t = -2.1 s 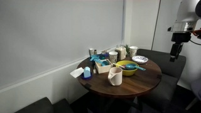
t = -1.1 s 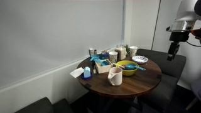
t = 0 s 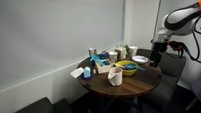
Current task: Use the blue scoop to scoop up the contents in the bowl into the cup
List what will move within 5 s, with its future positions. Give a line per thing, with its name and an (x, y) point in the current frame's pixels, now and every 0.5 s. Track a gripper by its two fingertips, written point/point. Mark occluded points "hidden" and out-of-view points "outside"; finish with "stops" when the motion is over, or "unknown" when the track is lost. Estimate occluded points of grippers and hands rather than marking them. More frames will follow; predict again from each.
blue scoop: (133, 67) (133, 67) (133, 67) (133, 67) (133, 67) (134, 66) (136, 64) (144, 61) (151, 58) (151, 56) (147, 56)
gripper: (155, 68)/(151, 67) (150, 69)/(147, 65) (152, 71)/(149, 67) (149, 72)/(146, 67) (145, 73)/(143, 67) (142, 74)/(141, 71) (142, 71)/(142, 70) (155, 67)/(155, 66) (167, 61)/(167, 60) (166, 60)/(166, 60) (160, 57)/(160, 56)

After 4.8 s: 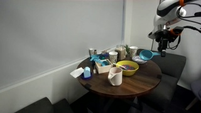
blue scoop: (149, 55) (144, 57) (138, 59) (134, 61) (134, 64) stops
gripper: (164, 57)/(164, 57) (152, 58)/(152, 58) (147, 60)/(147, 59) (146, 61)/(146, 60) (145, 61)/(145, 60) (142, 58)/(140, 55) (145, 52)/(141, 49) (141, 55)/(138, 53) (134, 58)/(133, 58) (131, 58)/(130, 59) (131, 61)/(130, 61)

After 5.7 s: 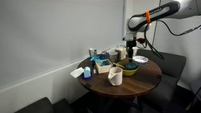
blue scoop: (134, 65) (134, 65) (134, 66) (134, 65) (134, 62) (135, 59) (135, 56) (134, 56) (133, 57) (135, 61) (136, 62)
gripper: (131, 61)/(131, 62) (131, 62)/(131, 63) (132, 63)/(131, 64) (132, 65)/(132, 65) (130, 56)/(130, 57) (127, 53)/(127, 54) (132, 56)/(132, 56) (130, 54)/(130, 54) (130, 56)/(130, 56) (131, 60)/(131, 60) (132, 60)/(133, 60)

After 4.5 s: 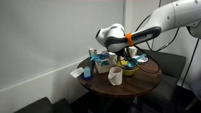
blue scoop: (134, 61) (136, 62) (134, 64) (130, 65) (127, 66) (125, 67) (121, 67) (118, 67) (117, 67) (121, 63) (120, 51)
yellow bowl of colourful pieces: (128, 68) (128, 68) (128, 68) (127, 68) (126, 69) (123, 69) (119, 69) stops
wooden box: (104, 66) (104, 66) (104, 66) (104, 66) (104, 66) (103, 66) (100, 66) stops
small blue measuring cup: (103, 63) (103, 63) (103, 63) (103, 63) (103, 63) (102, 63) (100, 63) stops
wooden-handled spatula: (120, 66) (120, 66) (120, 66) (119, 66) (117, 66) (114, 65) (110, 65) stops
gripper: (131, 60)/(131, 60) (132, 60)/(133, 60) (129, 62)/(129, 63) (125, 64)/(125, 64) (123, 65)/(123, 66) (120, 67)/(120, 68) (116, 68)/(116, 68) (113, 68)/(113, 68) (112, 68)/(113, 68) (117, 62)/(117, 63) (117, 49)/(117, 50)

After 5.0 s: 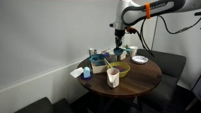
blue scoop: (120, 51) (121, 48) (123, 42) hidden hidden hidden hidden (116, 44) (115, 42) (114, 40) (116, 40)
gripper: (117, 49)/(117, 50) (119, 45)/(119, 46) (120, 40)/(121, 40) (116, 43)/(116, 43) (114, 42)/(114, 43) (113, 44)/(113, 44) (113, 44)/(113, 44) (112, 43)/(112, 43) (111, 41)/(111, 41) (110, 39)/(110, 39) (111, 39)/(111, 40)

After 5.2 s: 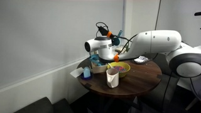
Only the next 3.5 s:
blue scoop: (117, 40) (124, 27) (130, 24) (131, 31) (130, 43) (131, 52) (133, 54) (138, 55)
gripper: (113, 39)/(113, 39) (120, 27)/(120, 27) (127, 21)/(127, 22) (129, 28)/(129, 28) (130, 41)/(130, 42) (132, 51)/(132, 51) (134, 52)/(134, 53) (141, 53)/(140, 54)

